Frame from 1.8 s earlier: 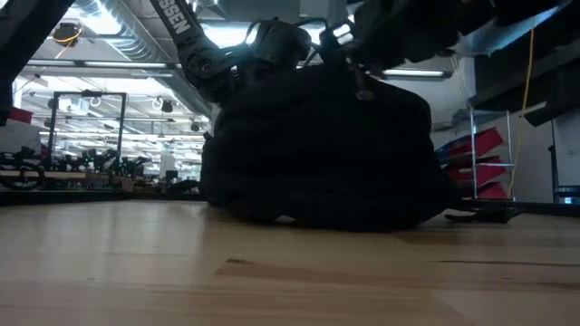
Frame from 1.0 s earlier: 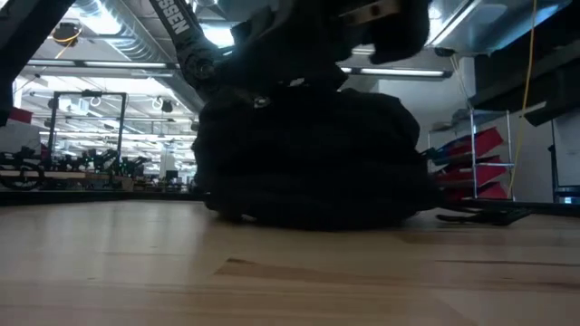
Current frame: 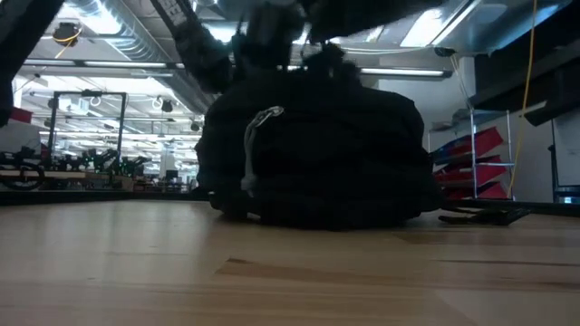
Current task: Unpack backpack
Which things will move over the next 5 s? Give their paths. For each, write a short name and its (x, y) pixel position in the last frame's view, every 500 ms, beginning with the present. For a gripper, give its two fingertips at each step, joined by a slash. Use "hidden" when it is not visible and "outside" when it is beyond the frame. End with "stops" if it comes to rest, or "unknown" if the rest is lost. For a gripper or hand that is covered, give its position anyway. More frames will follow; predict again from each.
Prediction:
black backpack: (315, 154) (315, 154) (315, 154) (315, 154) (316, 154) (317, 154) (321, 155) (324, 156) (328, 157) (331, 158) (349, 156)
robot's left gripper: (378, 126)/(393, 117) (329, 94)/(342, 92) (287, 60)/(301, 47) (235, 65)/outside (217, 184)/(230, 172) (242, 161)/(265, 157) (264, 186)/(292, 181) (273, 165)/(283, 165) (276, 165)/(277, 165) (275, 160)/(276, 160) (225, 166)/(226, 166)
robot's right gripper: (344, 12)/(310, 26) (427, 15)/(381, 30) (393, 42)/(368, 48) (359, 85)/(340, 92) (352, 72)/(333, 82) (348, 67)/(329, 77) (340, 55)/(322, 66) (340, 55)/(322, 66) (348, 92)/(333, 97) (360, 97)/(359, 97) (398, 106)/(398, 106)

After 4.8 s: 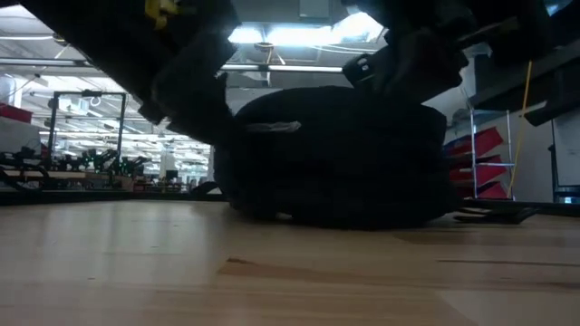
black backpack: (333, 158) (373, 152) (412, 145) (435, 138) (419, 138) (413, 143) (379, 143) (328, 142) (310, 140) (305, 138) (304, 137)
robot's left gripper: (251, 153)/(251, 153) (213, 162)/(214, 163) (211, 181)/(212, 182) (247, 174)/(262, 180) (260, 111)/(284, 116) (270, 69)/(293, 72) (280, 2)/outside outside (315, 54)/(320, 63) (315, 116)/(326, 136) (295, 141)/(304, 164)
robot's right gripper: (379, 106)/(378, 106) (494, 87)/(493, 87) outside/(578, 43) (551, 40)/(551, 40) (409, 13)/(409, 13) (369, 41)/(369, 41) (340, 22)/(340, 22) (312, 44)/(312, 44) (306, 39)/(306, 39) (301, 31)/(301, 31) (299, 23)/(299, 23)

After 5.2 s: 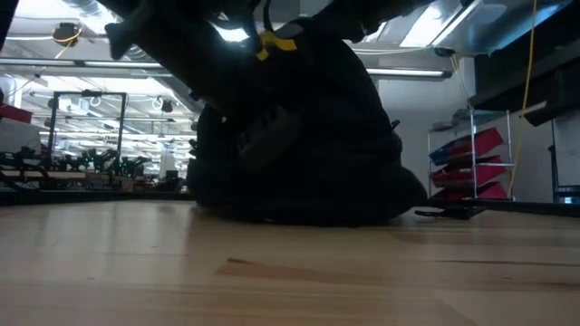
black backpack: (304, 136) (305, 138) (306, 138) (314, 137) (319, 137) (315, 138) (311, 140) (303, 144) (295, 151) (295, 158) (303, 161)
white mesh pouch with green zipper: hidden hidden hidden hidden hidden hidden hidden (285, 118) (277, 78) (258, 61) (240, 65)
robot's left gripper: (301, 141)/(312, 160) (309, 157)/(324, 168) (300, 163)/(315, 172) (304, 163)/(309, 180) (297, 168)/(301, 185) (297, 180)/(297, 180) (302, 149)/(302, 149) (295, 69)/(295, 69) outside outside outside
robot's right gripper: (298, 21)/(298, 21) (297, 17)/(297, 17) (296, 14)/(296, 14) (294, 0)/(294, 0) (294, 1)/(294, 1) (294, 0)/(294, 0) (296, 11)/(296, 11) (300, 39)/(300, 39) (306, 61)/(306, 61) (322, 91)/(322, 91) (326, 97)/(326, 97)

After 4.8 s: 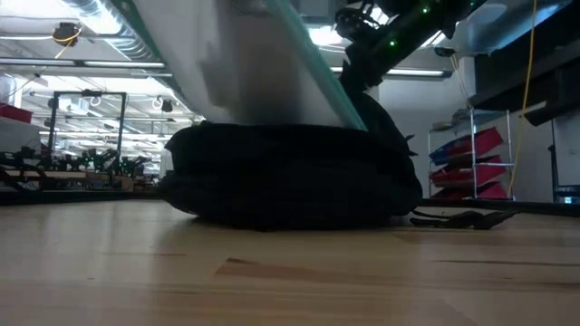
black backpack: (295, 161) (315, 160) (334, 158) (353, 157) (380, 164) (401, 170) (401, 171) (401, 171) (401, 171) (414, 166) (424, 154)
white mesh pouch with green zipper: (245, 60) (234, 72) (224, 84) (213, 96) (230, 98) (231, 102) (215, 116) (206, 170) (201, 184) (204, 186) (205, 187)
robot's left gripper: outside outside (169, 3)/(169, 3) (167, 29)/(167, 29) (168, 22)/(168, 22) (149, 41)/(149, 41) (148, 64)/(153, 52) (107, 110)/(118, 106) (112, 133)/(86, 136) (104, 164)/(84, 183) (108, 161)/(92, 180)
robot's right gripper: (325, 96)/(325, 96) (334, 103)/(334, 103) (346, 100)/(346, 100) (377, 83)/(377, 83) (401, 114)/(401, 114) (409, 121)/(410, 121) (410, 123)/(410, 123) (410, 124)/(410, 124) (409, 123)/(410, 124) (415, 111)/(415, 111) (415, 88)/(419, 95)

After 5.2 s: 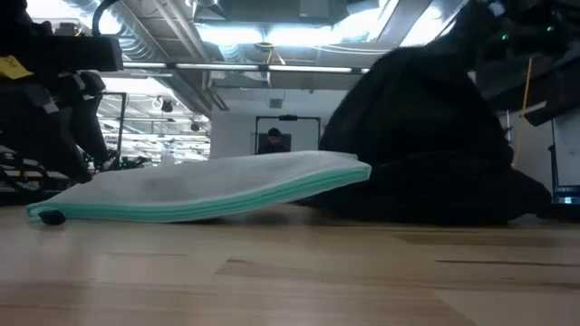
black backpack: (426, 148) (430, 150) (435, 157) stops
white mesh pouch with green zipper: (205, 187) (207, 191) (208, 197) (208, 197) (208, 197) (208, 197) (207, 197) (206, 197) (205, 197) (208, 197) (211, 197)
robot's left gripper: (109, 160)/(94, 179) (112, 159)/(98, 177) (117, 156)/(107, 173) (120, 154)/(112, 170) (140, 149)/(133, 157) (158, 97)/(123, 76) (112, 128)/(59, 110) (99, 129)/(31, 114) (82, 109)/(9, 93) (72, 150)/(18, 165) (46, 199)/outside
robot's right gripper: (415, 44)/(413, 61) (425, 54)/(419, 83) (433, 2)/(413, 39) outside/(388, 17) (362, 62)/(333, 58) (369, 147)/(332, 126) (335, 203)/(317, 185) (327, 217)/(325, 211) (327, 211)/(327, 211) (318, 84)/(318, 84) (308, 67)/(308, 67)

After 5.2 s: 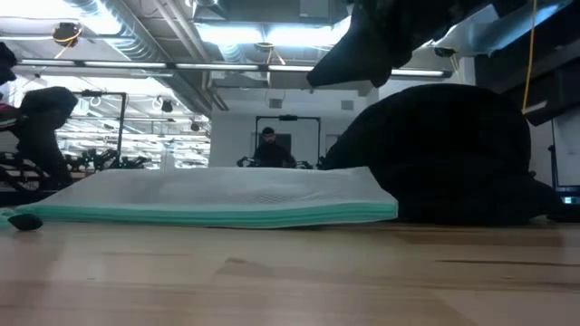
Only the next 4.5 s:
black backpack: (440, 158) (440, 158) (447, 159) (454, 160) (460, 160) stops
white mesh pouch with green zipper: (212, 197) (212, 197) (232, 197) (252, 197) (267, 197) (265, 197) stops
robot's left gripper: (71, 190)/(11, 221) (79, 195)/(22, 228) (54, 211)/(32, 223) (65, 187)/(65, 187) (183, 88)/(183, 88) (101, 150)/(101, 150) (71, 184)/(27, 196) (104, 186)/(50, 205) (102, 216)/(54, 239) (77, 236)/(58, 245)
robot's right gripper: (309, 70)/(309, 70) (308, 70)/(308, 71) (308, 71)/(308, 71) (284, 23)/(284, 23) outside/(195, 17) (191, 32)/(200, 71) stops

